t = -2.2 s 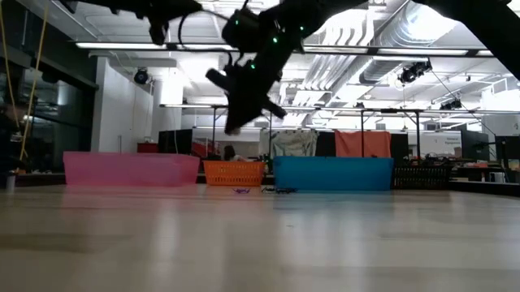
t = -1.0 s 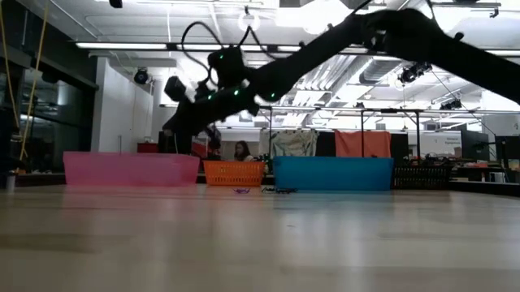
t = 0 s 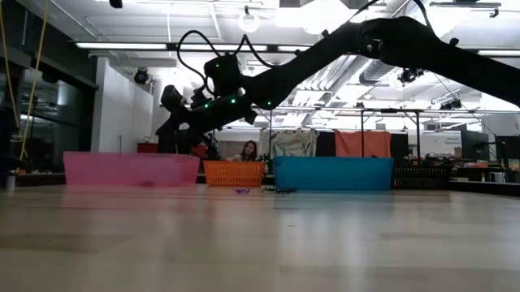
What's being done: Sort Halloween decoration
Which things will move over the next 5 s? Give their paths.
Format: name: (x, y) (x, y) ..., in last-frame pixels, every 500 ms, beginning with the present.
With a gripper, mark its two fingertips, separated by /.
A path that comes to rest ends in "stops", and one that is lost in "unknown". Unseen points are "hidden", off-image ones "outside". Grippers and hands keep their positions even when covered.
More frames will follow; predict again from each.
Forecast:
small dark reddish decoration: (163, 149) (149, 178) (146, 183) stops
robot's left gripper: outside outside outside outside (194, 4)/(194, 4) outside outside outside outside outside outside
robot's right gripper: (156, 132)/(164, 140) (182, 84)/(187, 97) (256, 81)/(258, 90) (320, 55)/(323, 74) outside/(319, 7) outside/(319, 8) (320, 11)/(320, 12) (323, 34)/(323, 34) (326, 44)/(326, 44) (328, 47)/(328, 47) (328, 48)/(328, 48)

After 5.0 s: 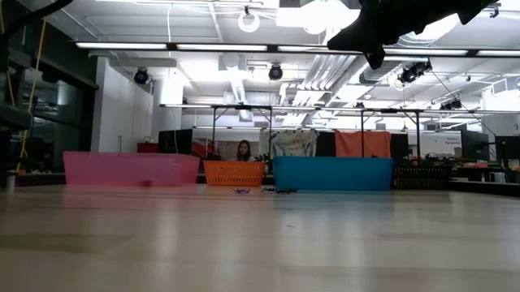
small dark decoration: hidden hidden hidden hidden hidden (206, 38) (252, 13) (241, 23) (184, 99) (144, 181) hidden
robot's left gripper: outside outside outside outside outside (225, 40)/(225, 34) (257, 9)/(257, 5) (248, 14)/(248, 10) (172, 110)/(175, 110) (151, 168)/(155, 169) (147, 172)/(157, 172)
robot's right gripper: (328, 48)/(328, 48) (328, 49)/(328, 49) (329, 50)/(329, 50) (329, 50)/(329, 50) (329, 50)/(329, 50) (324, 38)/(324, 38) (317, 7)/(317, 7) (317, 9)/(317, 9) (316, 15)/(316, 15) (316, 21)/(316, 21) (318, 30)/(318, 30)

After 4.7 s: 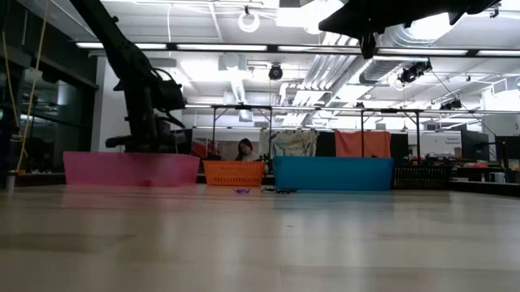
robot's left gripper: (149, 172)/(155, 172) (161, 153)/(173, 152) (213, 22)/(213, 15) (206, 6)/(206, 2) (206, 13)/(206, 9) (205, 25)/(205, 21) stops
robot's right gripper: (317, 28)/(318, 28) (318, 30)/(318, 30) (316, 16)/(316, 16) (315, 10)/(315, 10) outside/(373, 5) outside outside outside outside outside outside

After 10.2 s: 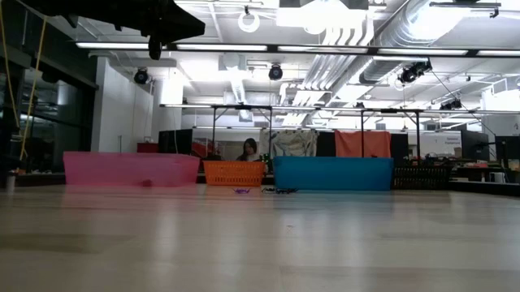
small round decoration: hidden hidden hidden hidden hidden (249, 94) (226, 37) (219, 37) (176, 93) (162, 131) hidden
robot's left gripper: (204, 32)/(205, 28) (204, 32)/(205, 28) (204, 31)/(205, 28) (204, 31)/(205, 28) (205, 24)/(206, 20) outside outside outside outside stops
robot's right gripper: outside outside outside outside (423, 191)/(422, 191) (261, 112)/(262, 113) (225, 19)/(226, 21) (223, 17)/(223, 19) (171, 90)/(172, 92) (163, 125)/(165, 126) (160, 123)/(169, 132)

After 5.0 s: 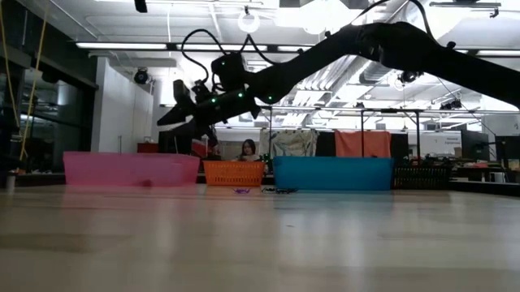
robot's left gripper: outside outside outside (219, 15)/(219, 12) (233, 1)/(233, 1) (161, 29)/(161, 29) outside outside outside outside outside
robot's right gripper: (160, 123)/(169, 132) (213, 119)/(216, 124) (298, 121)/(298, 121) (307, 6)/(307, 7) (303, 3)/(303, 3) (305, 15)/(305, 16) (307, 29)/(307, 29) (307, 35)/(307, 35) (308, 39)/(308, 39) (309, 41)/(309, 41) (309, 44)/(309, 44)

